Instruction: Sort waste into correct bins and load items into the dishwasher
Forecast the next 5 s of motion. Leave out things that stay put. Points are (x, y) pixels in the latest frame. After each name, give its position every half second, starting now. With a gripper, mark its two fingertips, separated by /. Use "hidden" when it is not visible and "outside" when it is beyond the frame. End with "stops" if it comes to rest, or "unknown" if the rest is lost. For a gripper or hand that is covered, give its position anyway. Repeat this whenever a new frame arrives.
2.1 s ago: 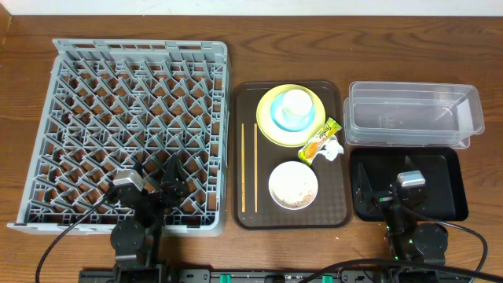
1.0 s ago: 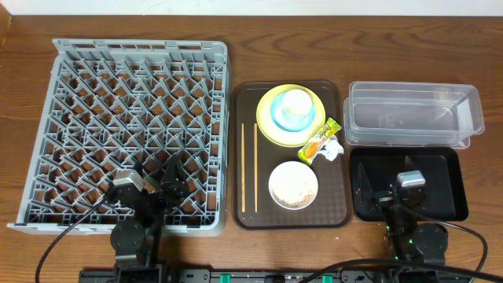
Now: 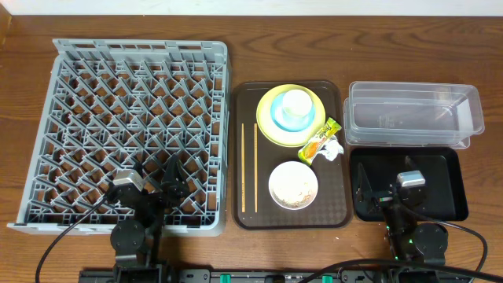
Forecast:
left gripper: (138, 162)/(174, 154) (139, 161)/(176, 154) (141, 160)/(177, 153) (152, 160)/(191, 160) (209, 154)/(200, 186) (201, 149)/(203, 177) (193, 143)/(205, 168) (213, 112)/(223, 140) (227, 96)/(234, 126) (229, 112)/(238, 135) (232, 130)/(247, 140)

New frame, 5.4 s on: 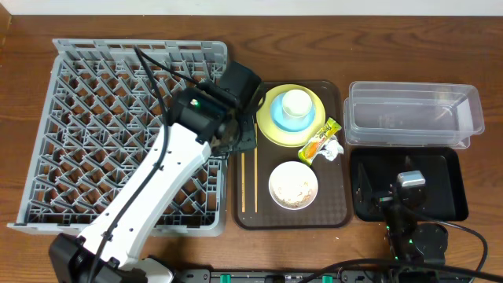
wooden chopstick: (255, 167) (255, 167) (255, 167) (255, 167) (255, 167) (256, 168) (259, 168) (242, 172) (229, 148) (221, 147) (214, 148)
left gripper: (234, 144)/(253, 143) (240, 152)/(262, 151) (246, 151)/(266, 151) (250, 155)/(270, 155) (251, 159)/(270, 159) (253, 164)/(269, 164) (257, 164)/(263, 164) (241, 165)/(246, 165) (226, 146)/(232, 146) (219, 143)/(224, 143) (211, 141)/(217, 141)

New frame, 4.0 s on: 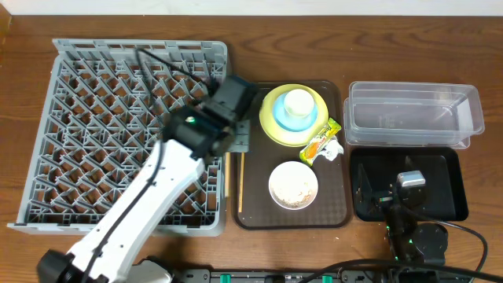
wooden chopstick: (228, 146) (221, 147) (213, 148) (206, 149) (211, 156) (215, 163) stops
left gripper: (226, 145)/(231, 145) (218, 143)/(224, 143) (211, 140)/(217, 140) (204, 138)/(210, 138) (219, 147)/(231, 149) (234, 156)/(252, 159) (245, 164)/(264, 168) (243, 168)/(263, 172) (240, 169)/(260, 173) (240, 170)/(257, 174) (242, 170)/(248, 172)

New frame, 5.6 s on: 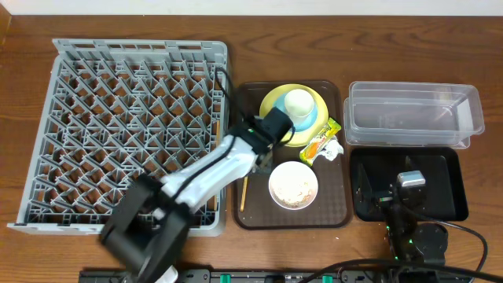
wooden chopstick: (248, 166) (210, 126) (193, 141) (187, 145) stops
left gripper: (244, 167)/(250, 169) (207, 138)/(214, 138) (190, 138)/(196, 139) (184, 139)/(193, 140) (182, 106)/(185, 132) stops

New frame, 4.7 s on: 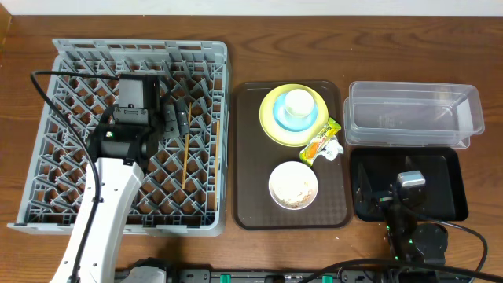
crumpled white tissue: (331, 149) (331, 149) (331, 149) (331, 149) (331, 149) (331, 149) (331, 149) (331, 149) hidden (346, 138) (380, 115)
right gripper: (361, 164)/(407, 156) (351, 169)/(394, 158) (353, 181)/(377, 161) (364, 184)/(363, 155) (373, 166)/(371, 139) (347, 164)/(347, 138) (330, 162)/(332, 139) (326, 159)/(327, 143) (331, 158)/(332, 151) (346, 146)/(346, 139) (376, 126)/(378, 119)

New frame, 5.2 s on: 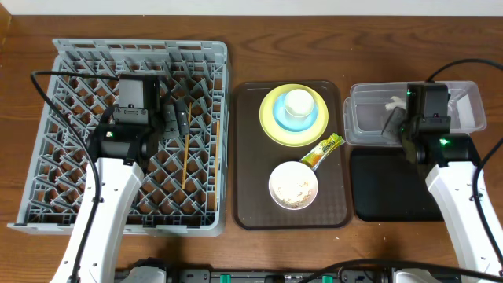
crumpled white tissue: (397, 107) (385, 123) stops
green and orange snack wrapper: (322, 151) (322, 151) (322, 151) (322, 151) (322, 151) hidden (322, 151) (320, 153) (330, 136) (353, 124) (379, 123)
right gripper: (391, 119)/(395, 112) (380, 129)/(387, 109) (357, 142)/(363, 118) (332, 156)/(335, 131) (310, 167)/(312, 141) (305, 165)/(312, 142) (316, 161)/(319, 144) (316, 157)/(320, 148) (327, 141)/(331, 135) (350, 129)/(355, 123) (376, 126)/(382, 119)

